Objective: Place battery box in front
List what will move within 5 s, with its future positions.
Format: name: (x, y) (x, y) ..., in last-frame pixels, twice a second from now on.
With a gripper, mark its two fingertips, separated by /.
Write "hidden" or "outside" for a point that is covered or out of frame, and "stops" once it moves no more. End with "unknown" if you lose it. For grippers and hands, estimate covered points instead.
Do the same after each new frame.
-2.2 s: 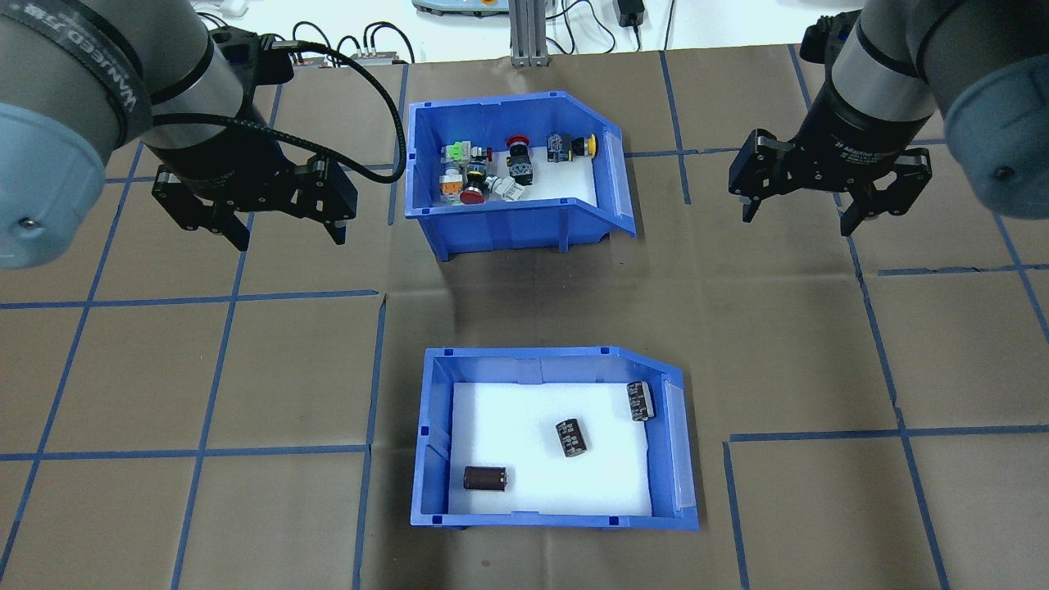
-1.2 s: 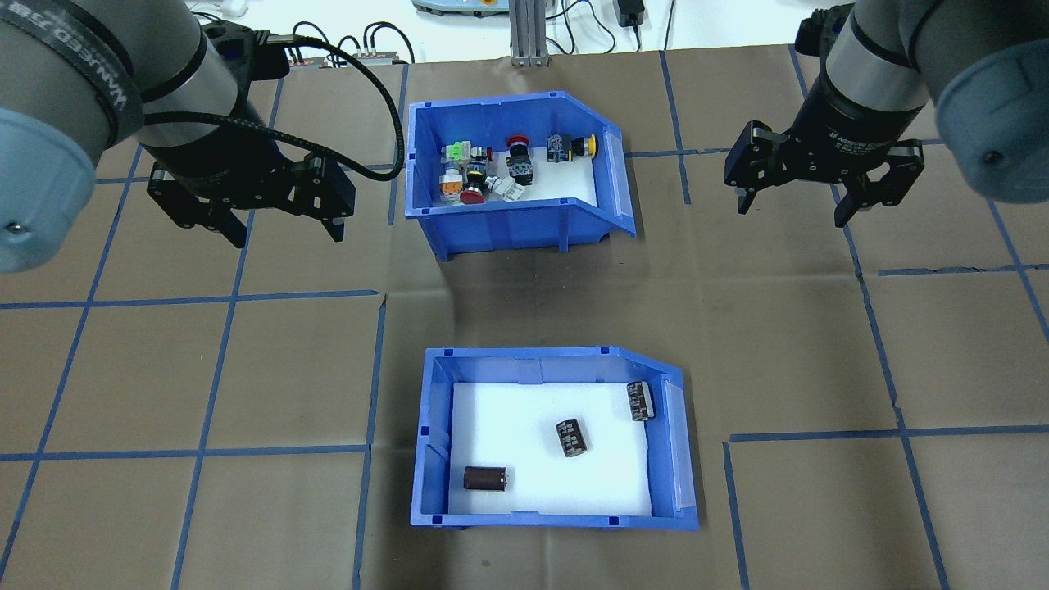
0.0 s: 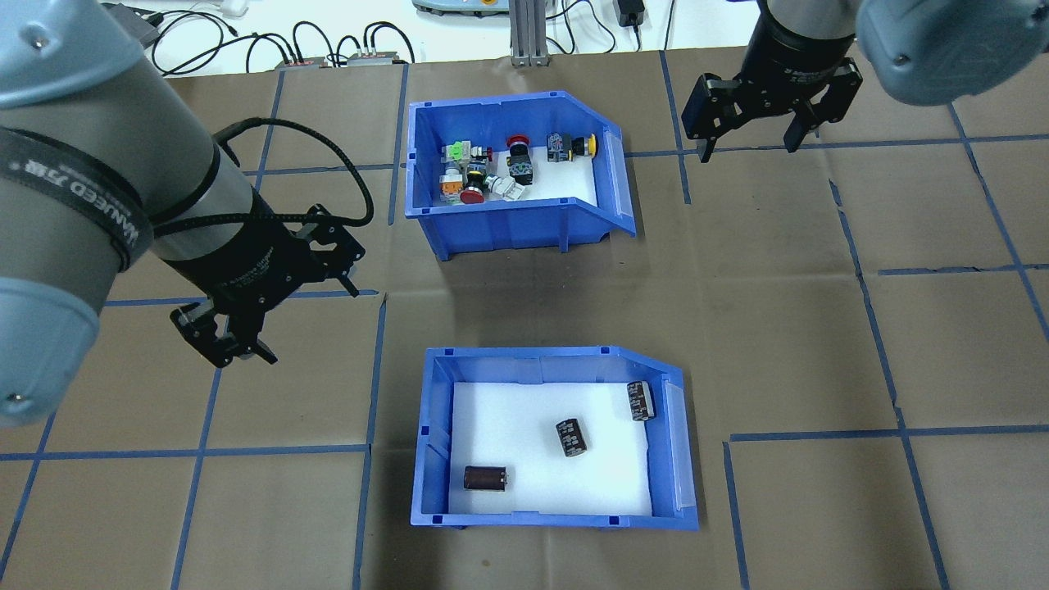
blue bin with black batteries: (554, 438) (554, 438) (554, 438) (554, 438) (554, 438) (554, 438) (549, 436) (542, 434) (496, 410) (452, 384) (433, 309)
blue bin with colourful push buttons: (516, 174) (516, 174) (516, 174) (516, 174) (516, 174) (516, 174) (516, 174) (516, 173) (535, 144) (623, 95) (743, 70)
robot's left gripper: (274, 352)/(350, 295) (362, 468)/(400, 383) (460, 539)/(468, 449) (503, 582)/(505, 494) (517, 581)/(516, 499) (524, 554)/(524, 515) (524, 534)/(524, 534) (511, 518)/(511, 518) (460, 496)/(460, 496) (411, 465)/(411, 465) (390, 380)/(390, 380)
robot's right gripper: (705, 157)/(785, 149) (641, 152)/(706, 121) (591, 175)/(621, 123) (526, 182)/(538, 124) (498, 216)/(499, 161) (483, 252)/(483, 201) (491, 241)/(491, 214) (502, 216)/(502, 213) (518, 183)/(518, 181) (614, 135)/(613, 133) (736, 108)/(735, 106)

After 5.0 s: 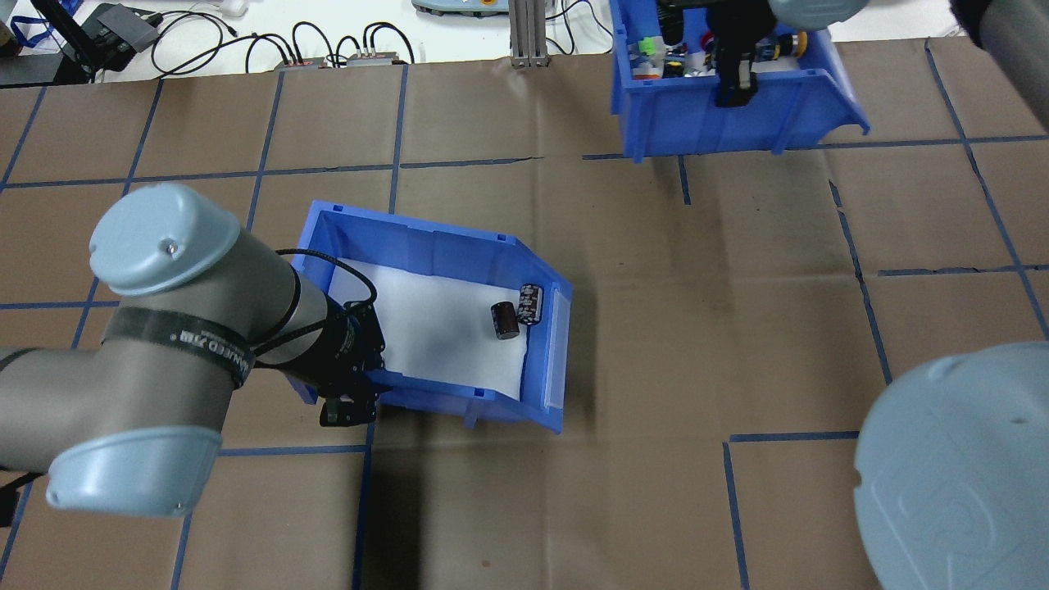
blue bin with black batteries: (431, 316) (458, 239) (498, 178) (524, 145) (536, 144) (547, 164) stops
blue bin with colourful push buttons: (733, 69) (828, 89) (861, 140) (881, 183) (887, 205) (879, 219) (868, 249) (853, 289) (780, 311) (701, 329) (621, 342)
robot's left gripper: (388, 390)/(388, 390) (427, 298)/(427, 298) (481, 224)/(481, 224) (504, 186)/(504, 186) (520, 200)/(518, 185) (524, 231)/(519, 182) (503, 214)/(502, 159) (375, 240)/(422, 187) (289, 219)/(371, 205) (254, 233)/(340, 243) (247, 247)/(334, 258)
robot's right gripper: (723, 108)/(723, 106) (831, 127)/(830, 125) (868, 182)/(868, 180) (893, 241)/(892, 239) (892, 262)/(891, 259) (887, 276)/(886, 273) (880, 303)/(879, 300) (856, 354)/(856, 351) (777, 381)/(777, 378) (696, 405)/(696, 402) (602, 419)/(602, 415)

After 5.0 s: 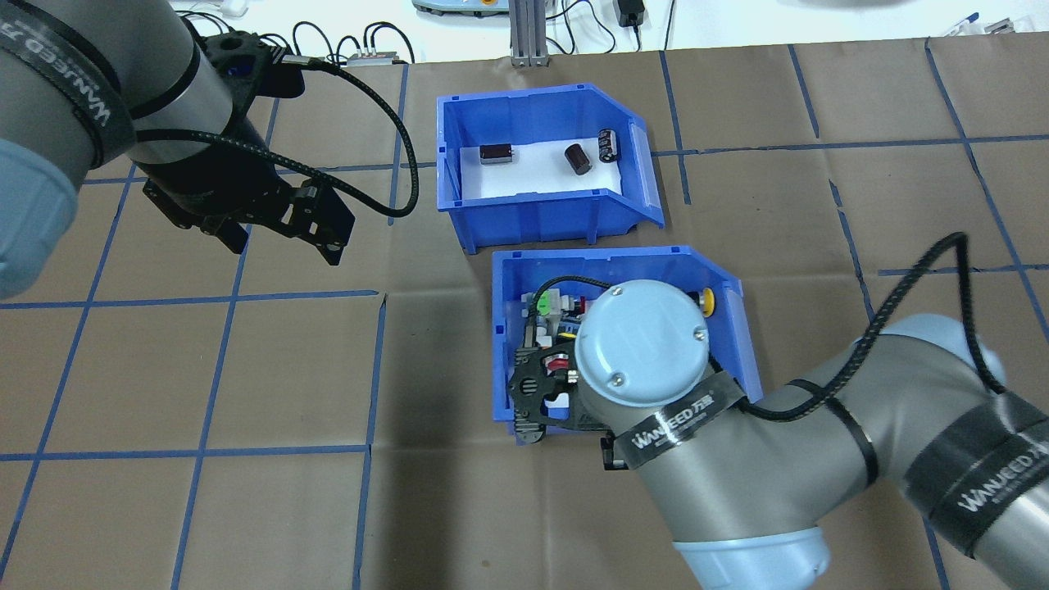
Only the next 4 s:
blue bin with colourful push buttons: (624, 339) (595, 361) (597, 367) stops
robot's right gripper: (610, 417)/(610, 413) (578, 436)/(577, 430) (577, 474)/(578, 399) (578, 457)/(583, 382) (606, 406)/(618, 330) (666, 327)/(701, 263) (699, 274)/(771, 244) (736, 206)/(823, 202) (732, 194)/(819, 198)

